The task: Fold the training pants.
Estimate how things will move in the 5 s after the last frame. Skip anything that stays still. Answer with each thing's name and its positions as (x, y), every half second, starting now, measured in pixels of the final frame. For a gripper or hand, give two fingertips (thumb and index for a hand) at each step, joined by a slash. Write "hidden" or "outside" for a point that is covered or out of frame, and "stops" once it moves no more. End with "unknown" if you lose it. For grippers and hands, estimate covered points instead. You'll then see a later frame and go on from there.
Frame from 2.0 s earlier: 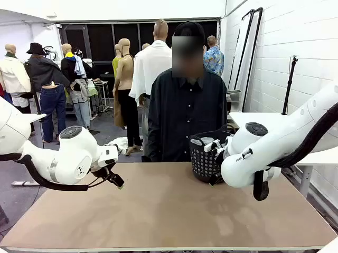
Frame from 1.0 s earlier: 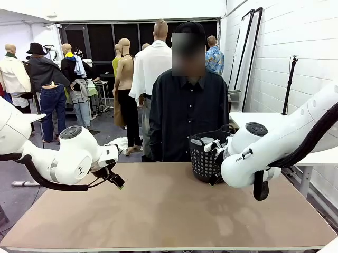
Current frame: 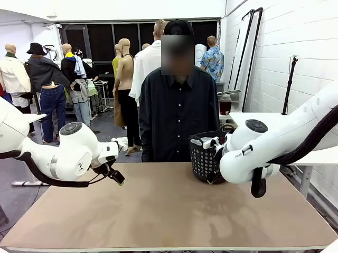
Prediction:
gray training pants: (213, 155) (213, 155) (213, 155) (213, 155) (213, 155) (213, 155) (214, 156) (209, 141) (183, 80) (160, 91) (158, 124)
hand on the left: outside (148, 156)/(145, 160) (148, 159)/(144, 163) (157, 159)/(152, 162) (175, 122)/(175, 129) (210, 140)/(208, 144) (215, 148)/(212, 153) (206, 128)/(202, 131) (165, 56)/(162, 61) (151, 63)/(147, 70) (155, 91)/(149, 97)
hand on the right: outside outside (187, 160)/(190, 163) (189, 159)/(191, 162) outside outside outside outside outside (171, 98)/(173, 102) (163, 103)/(160, 108)
robot's left gripper: (122, 183)/(108, 175) (117, 168)/(103, 160) (114, 157)/(99, 149) (113, 144)/(97, 136) (114, 139)/(98, 131) stops
robot's right gripper: (224, 173)/(209, 182) (227, 154)/(212, 162) (231, 137)/(216, 145) (233, 132)/(217, 141) stops

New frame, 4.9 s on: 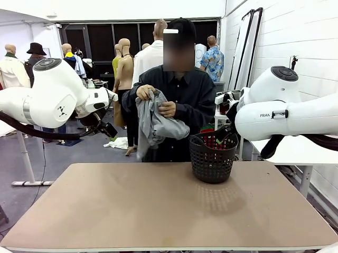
gray training pants: (157, 121) (158, 134) (160, 137) (162, 137) (163, 137) (160, 141) (163, 155) (157, 145) (145, 119) (146, 123) (136, 99)
hand on the left: (155, 91)/(150, 98) (152, 92)/(146, 97) (142, 92)/(135, 95) (136, 88)/(133, 92) (135, 89)/(130, 91) (133, 94)/(128, 99) (139, 118)/(135, 121) (132, 104)/(127, 108) (115, 64)/(109, 71) (111, 46)/(107, 56) (109, 4)/(106, 15)
hand on the right: (162, 103)/(159, 109) (167, 104)/(166, 107) (166, 93)/(169, 103) (177, 103)/(180, 110) (186, 98)/(188, 105) (190, 106)/(189, 113) (188, 125)/(190, 129) (186, 104)/(188, 110) (184, 57)/(185, 69) (185, 47)/(185, 59) (185, 21)/(179, 32)

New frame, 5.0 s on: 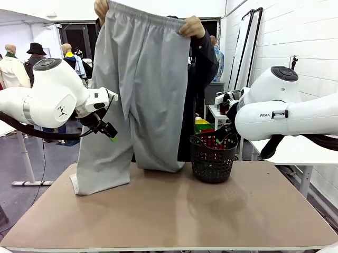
gray training pants: (136, 99) (140, 117) (144, 135) (149, 131) (155, 121) (160, 111) (160, 108) (162, 115) (160, 121) stops
hand on the left: (109, 4)/(106, 15) (128, 29)/(124, 38) (147, 54)/(142, 60) outside outside outside (136, 52)/(121, 41) (142, 45)/(140, 51) (143, 55)/(141, 58) (145, 55)/(146, 57) (146, 56)/(150, 58)
hand on the right: (185, 21)/(179, 32) (173, 41)/(169, 49) (160, 60)/(158, 67) (164, 55)/(162, 60) (171, 43)/(168, 48) (178, 31)/(175, 36) (169, 25)/(164, 30) (165, 43)/(161, 48) (165, 61)/(163, 65) (166, 63)/(164, 68) (168, 65)/(165, 69)

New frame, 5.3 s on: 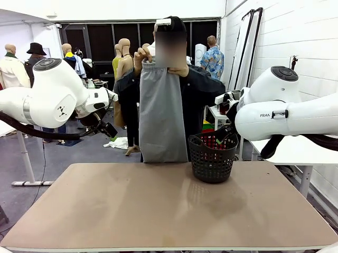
gray training pants: (163, 124) (164, 125) (162, 124) (159, 124) (154, 118) (153, 125) (155, 128) (162, 132) (159, 131) (154, 130) (153, 125)
hand on the left: (146, 58)/(151, 60) (147, 59)/(150, 63) (143, 61)/(139, 68) (154, 61)/(153, 69) (154, 53)/(154, 61) (154, 63)/(154, 71) (152, 71)/(152, 81) (157, 77)/(155, 86) (157, 75)/(156, 82) (155, 73)/(155, 81) (153, 66)/(153, 74)
hand on the right: (170, 65)/(167, 70) (171, 65)/(168, 70) (173, 64)/(168, 71) (166, 67)/(161, 73) (165, 74)/(160, 80) (165, 69)/(160, 72) (163, 70)/(159, 73) (162, 73)/(160, 77) (167, 73)/(165, 78) (176, 69)/(171, 74) (200, 110)/(202, 119)

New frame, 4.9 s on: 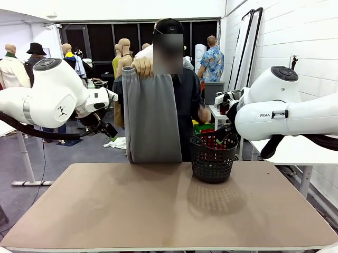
gray training pants: (152, 126) (155, 120) (160, 124) stops
hand on the left: (151, 67)/(152, 75) (158, 61)/(158, 70) (165, 66)/(165, 76) (168, 67)/(167, 76) (167, 68)/(167, 77) (167, 69)/(166, 79) stops
robot's left gripper: (114, 139)/(98, 131) (114, 139)/(98, 131) (114, 139)/(98, 131) (114, 139)/(98, 131) (113, 140)/(98, 131) (109, 142)/(101, 128) (106, 144)/(104, 128) (107, 144)/(105, 128) (114, 140)/(114, 124) (124, 134)/(122, 118) (123, 133)/(122, 118)
robot's right gripper: (234, 133)/(219, 141) (234, 133)/(219, 141) (234, 133)/(219, 141) (234, 133)/(219, 141) (233, 133)/(218, 143) (223, 128)/(214, 142) (217, 124)/(210, 139) (215, 123)/(209, 138) (202, 118)/(197, 134) (196, 115)/(192, 130) (196, 114)/(192, 129)

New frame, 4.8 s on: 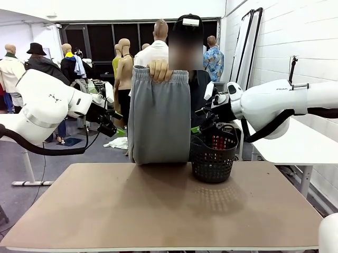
robot's left gripper: (123, 134)/(122, 118) (126, 131)/(124, 115) (131, 128)/(131, 113) (134, 127)/(134, 112) (134, 119)/(133, 104) (139, 119)/(138, 104) (142, 112)/(141, 98) (142, 110)/(141, 96) (144, 104)/(142, 91) (146, 100)/(144, 88) (151, 101)/(149, 90)
robot's right gripper: (196, 115)/(192, 130) (193, 111)/(189, 126) (188, 110)/(184, 124) (185, 109)/(182, 123) (185, 109)/(182, 123) (184, 108)/(181, 122) (182, 106)/(180, 120) (181, 94)/(178, 107) (177, 88)/(175, 100) (176, 89)/(174, 101) (173, 89)/(171, 100)

